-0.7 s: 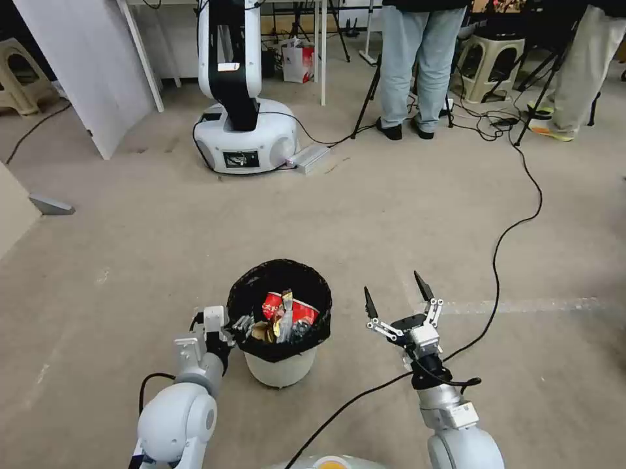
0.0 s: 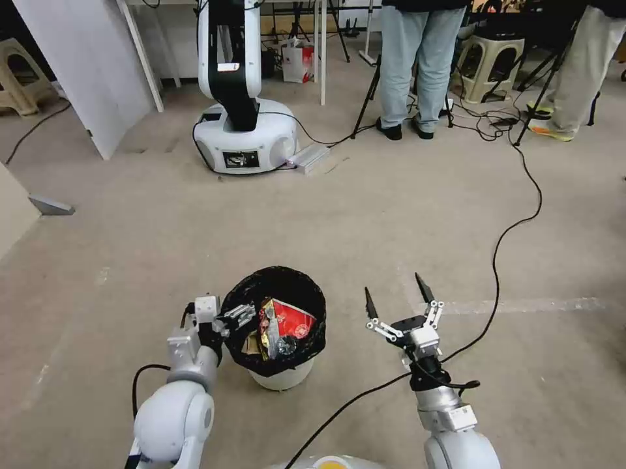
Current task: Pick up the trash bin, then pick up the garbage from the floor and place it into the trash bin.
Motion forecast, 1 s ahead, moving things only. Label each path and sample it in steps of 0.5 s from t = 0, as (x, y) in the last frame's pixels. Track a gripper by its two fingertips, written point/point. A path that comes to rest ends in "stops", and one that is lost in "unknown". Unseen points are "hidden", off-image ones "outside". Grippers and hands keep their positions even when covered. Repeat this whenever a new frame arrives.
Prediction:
left gripper: (233, 323)/(261, 312) (202, 288)/(251, 304) (206, 290)/(254, 304)
right gripper: (366, 286)/(416, 273) (378, 283)/(430, 275) (379, 284)/(432, 277)

